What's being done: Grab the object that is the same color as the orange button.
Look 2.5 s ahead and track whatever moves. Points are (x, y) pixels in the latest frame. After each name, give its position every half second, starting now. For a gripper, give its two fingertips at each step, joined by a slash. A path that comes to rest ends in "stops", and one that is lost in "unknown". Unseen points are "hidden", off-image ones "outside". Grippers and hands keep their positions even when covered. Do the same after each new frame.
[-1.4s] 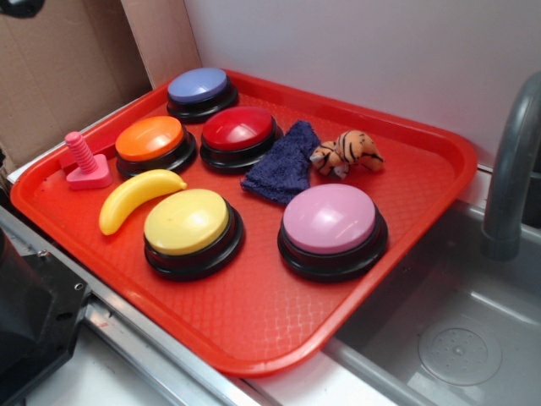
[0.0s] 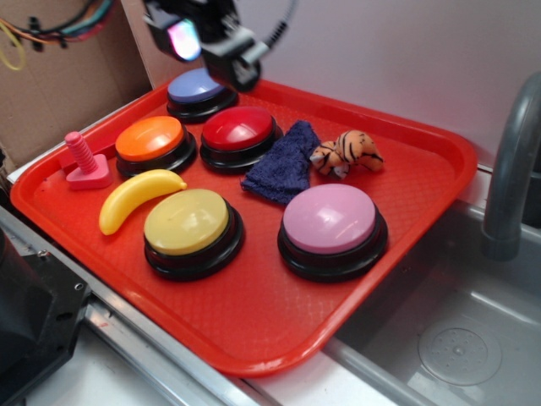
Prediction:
orange striped plush tiger: (347, 153) (347, 153) (350, 154) (358, 154) (334, 138) (270, 74)
robot's right gripper: (196, 68)/(242, 88) (293, 112)/(342, 133) (329, 147)/(374, 174) (340, 161)/(384, 187) (322, 146)/(355, 159) (227, 78)/(263, 83)

